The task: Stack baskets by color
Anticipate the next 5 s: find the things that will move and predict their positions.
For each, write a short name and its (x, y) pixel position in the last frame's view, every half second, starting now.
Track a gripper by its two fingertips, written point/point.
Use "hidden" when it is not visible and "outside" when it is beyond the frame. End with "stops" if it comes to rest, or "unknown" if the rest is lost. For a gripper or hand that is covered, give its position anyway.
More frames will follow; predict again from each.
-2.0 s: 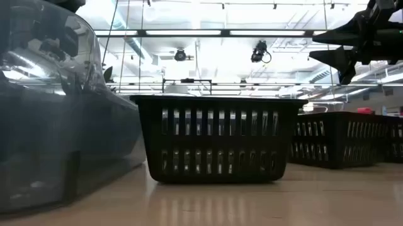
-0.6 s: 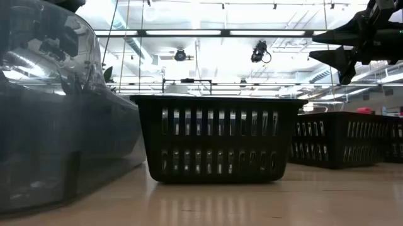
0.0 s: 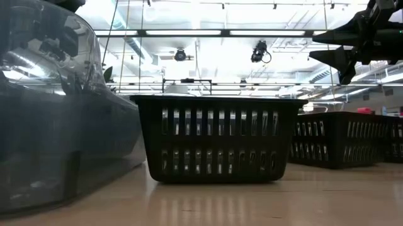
robot's left gripper: (84, 4)/(82, 1) (84, 4)/(81, 0) outside outside (17, 50)/(17, 50) (7, 68)/(4, 66) outside outside outside outside outside

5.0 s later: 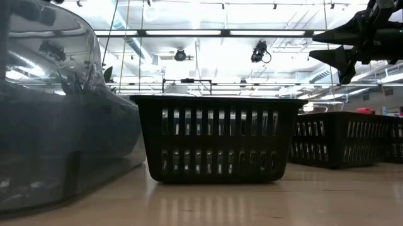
smoky gray plastic bin: (0, 56) (22, 35) (62, 55) (71, 75) (63, 91) (56, 100) (48, 108) (45, 111) stops
robot's left gripper: outside (51, 40)/(51, 40) (89, 59)/(89, 59) (97, 76)/(97, 76) (94, 86)/(94, 86) (67, 99)/(66, 98) (82, 104)/(75, 103) (90, 89)/(81, 88) (97, 78)/(90, 72) (119, 96)/(113, 91) (111, 118)/(103, 115)

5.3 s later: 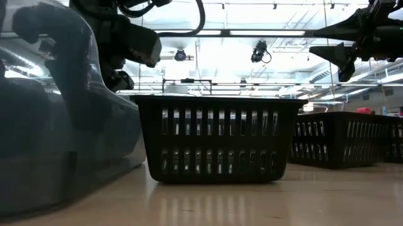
smoky gray plastic bin: (53, 116) (47, 72) (35, 25) (39, 34) (43, 43) (35, 71) (29, 94) (30, 99) stops
smoky gray plastic bin: (44, 112) (44, 112) (44, 112) (44, 112) (44, 112) (37, 112) (31, 112) stops
robot's left gripper: (98, 129)/(90, 128) (77, 103)/(77, 103) (60, 44)/(59, 44) (77, 43)/(77, 43) (85, 53)/(85, 53) (71, 75)/(71, 75) (67, 93)/(60, 92) (106, 67)/(102, 60) (130, 79)/(129, 75) (160, 89)/(155, 88) (153, 123)/(148, 124)

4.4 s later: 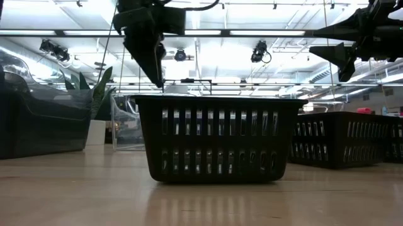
clear plastic bin: (152, 122) (153, 117) (154, 112) (168, 85) (203, 54) (228, 62) (223, 85) (212, 109) stops
robot's left gripper: (159, 85)/(155, 83) (156, 116)/(150, 118) (148, 126)/(147, 126) (153, 76)/(153, 76) (208, 40)/(208, 40) (238, 55)/(238, 55) (225, 82)/(225, 82) (210, 88)/(209, 86) (212, 57)/(209, 53) (183, 13)/(180, 8) (142, 18)/(136, 11)
robot's right gripper: (311, 35)/(308, 50) (311, 35)/(308, 50) (311, 35)/(308, 50) (312, 34)/(308, 49) (312, 34)/(308, 49) (312, 32)/(308, 47) (312, 31)/(308, 46) (312, 30)/(308, 45) (312, 30)/(308, 45) (312, 29)/(308, 45) (314, 21)/(309, 37)

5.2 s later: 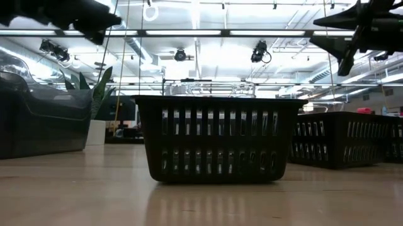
clear plastic bin: (212, 110) (212, 110) (212, 110) (212, 110) (212, 110) (212, 110) (212, 110) (212, 110) (212, 110) (218, 109) (221, 110)
clear plastic bin: hidden hidden hidden hidden hidden hidden hidden (238, 43) (222, 63) (219, 83) (221, 97)
robot's left gripper: (120, 21)/(112, 13) (101, 21)/(94, 15) (93, 26)/(92, 25) (86, 29)/(85, 28) (87, 32)/(85, 31) stops
robot's right gripper: (312, 24)/(308, 40) (290, 49)/(293, 58) (282, 79)/(286, 83) (286, 103)/(288, 101) (292, 125)/(292, 122) (300, 111)/(300, 111) (257, 36)/(257, 36) (214, 23)/(214, 23) (209, 62)/(209, 62) (203, 79)/(204, 79) (222, 60)/(223, 61)

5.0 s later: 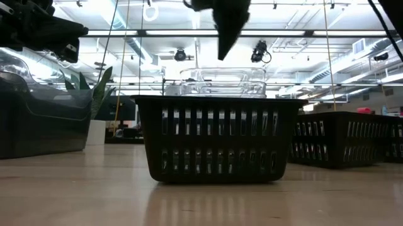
clear plastic bin: (222, 110) (200, 110) (178, 109) (156, 109) stops
clear plastic bin: (223, 97) (201, 97) (178, 97) (156, 97) stops
black slotted basket: (331, 139) (331, 139) (331, 139) (331, 139) (331, 139) (331, 139) (331, 139) (324, 138) stops
black slotted basket: (392, 139) (392, 139) (392, 139) (392, 139) (392, 139) (392, 139) (392, 139) (391, 139) (368, 125) (340, 106) (312, 88)
robot's right gripper: (220, 59)/(221, 60) (261, 87)/(263, 85) (237, 111)/(241, 111) (214, 94)/(217, 96) (288, 88)/(282, 90) (358, 108)/(344, 108) (358, 131)/(343, 128) (360, 136)/(358, 136) (354, 98)/(353, 98) (306, 52)/(307, 52) (321, 81)/(322, 82)

